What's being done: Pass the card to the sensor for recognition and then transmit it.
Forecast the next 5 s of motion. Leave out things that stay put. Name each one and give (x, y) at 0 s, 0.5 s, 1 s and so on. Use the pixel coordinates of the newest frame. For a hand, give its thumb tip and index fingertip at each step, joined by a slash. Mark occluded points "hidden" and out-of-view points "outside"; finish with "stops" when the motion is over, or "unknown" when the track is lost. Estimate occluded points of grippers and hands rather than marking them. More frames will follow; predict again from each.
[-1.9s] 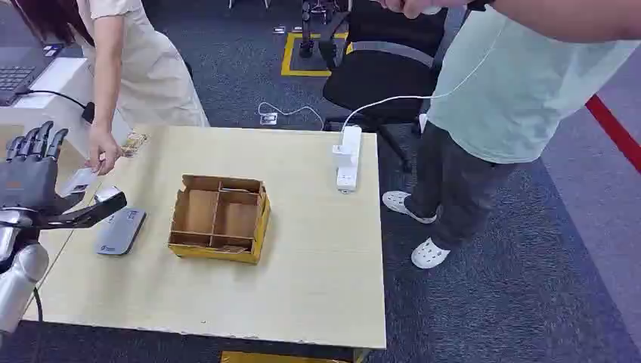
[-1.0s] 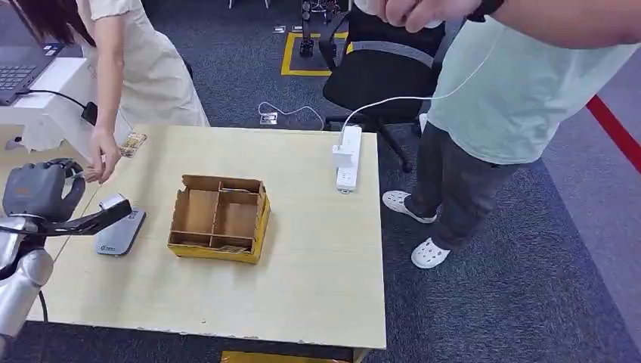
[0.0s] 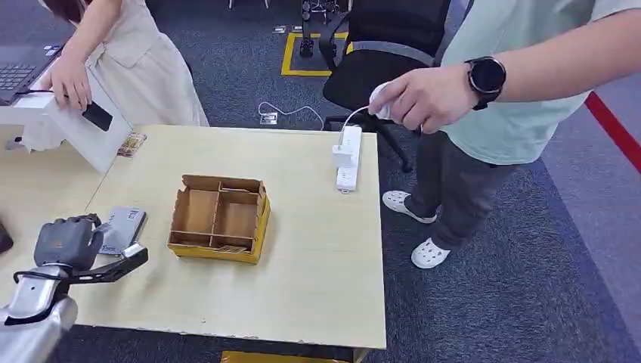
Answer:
white card: (99, 230) (106, 243) (111, 247) (91, 226) (48, 167) (35, 118) (52, 92) (50, 83) (48, 74) stops
white handheld controller: (386, 101) (391, 121) (389, 30) hidden hidden hidden hidden hidden hidden hidden hidden
robot hand: (99, 233)/(98, 221) (108, 247)/(106, 235) (115, 252)/(111, 241) (92, 229)/(86, 218) (49, 171)/(41, 160) (37, 125)/(28, 113) (53, 100)/(45, 90) (63, 111)/(64, 97) (72, 122)/(82, 103) (102, 199)/(124, 159) (136, 261)/(165, 204)
human hand on the left: (44, 87)/(62, 105) (46, 87)/(63, 106) (49, 87)/(68, 105) (87, 114)/(100, 125) (78, 114)/(77, 129) (59, 97)/(54, 116) (55, 82)/(54, 96) (55, 73)/(56, 84) (55, 64)/(57, 71) (43, 71)/(45, 80) (34, 76)/(36, 87)
human hand on the right: (385, 92)/(370, 112) (391, 110)/(377, 133) (386, 19)/(367, 40) outside outside outside outside outside outside outside outside

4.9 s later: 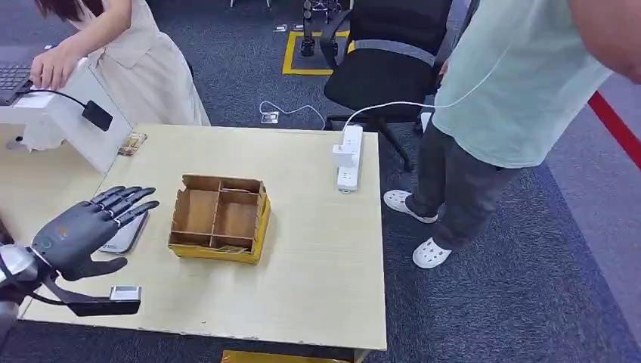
gold card: (190, 245) hidden hidden (190, 245) (190, 245) (190, 245) (190, 245) (190, 245) (189, 247) (175, 243) (157, 236)
yellow cardboard divider box: (218, 219) (218, 219) (218, 219) (218, 219) (218, 219) (218, 219) (218, 219) (218, 219) (218, 221) (215, 228) (212, 236)
white handheld controller: hidden hidden (437, 3) (435, 12) (437, 14) (440, 11) (443, 8) (447, 9) (449, 13) hidden hidden
robot hand: (126, 261)/(158, 204) (174, 261)/(194, 206) (212, 261)/(223, 208) (201, 258)/(207, 203) (182, 254)/(182, 198) (180, 255)/(178, 199) (182, 257)/(179, 201) (181, 257)/(182, 211) (172, 250)/(176, 234) (159, 238)/(164, 230) (144, 224)/(152, 220)
human hand on the left: (34, 76)/(36, 87) (35, 75)/(37, 86) (36, 74)/(38, 84) (36, 73)/(38, 83) (37, 73)/(39, 83) (36, 68)/(35, 75) (35, 63)/(30, 66) (34, 63)/(29, 67) (34, 63)/(29, 67) (36, 63)/(32, 68) (37, 63)/(36, 70)
human hand on the right: outside outside (433, 1)/(423, 5) (433, 4)/(422, 17) (436, 5)/(424, 22) (438, 4)/(426, 19) (440, 3)/(428, 16) (446, 4)/(436, 19) (449, 6)/(438, 24) outside outside

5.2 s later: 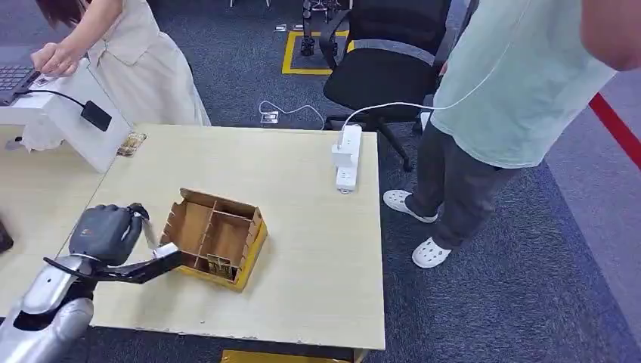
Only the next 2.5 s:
gold card: (149, 234) (111, 205) (80, 168) (47, 118) (50, 112) (145, 137)
robot hand: (138, 219)/(147, 216) (98, 191)/(108, 187) (62, 156)/(70, 148) (26, 108)/(30, 99) (28, 108)/(33, 100) (28, 144)/(7, 134)
human hand on the left: (38, 63)/(38, 70) (95, 77)/(105, 92) (114, 109)/(121, 137) (66, 115)/(52, 147) (70, 116)/(52, 121) (157, 121)/(152, 135)

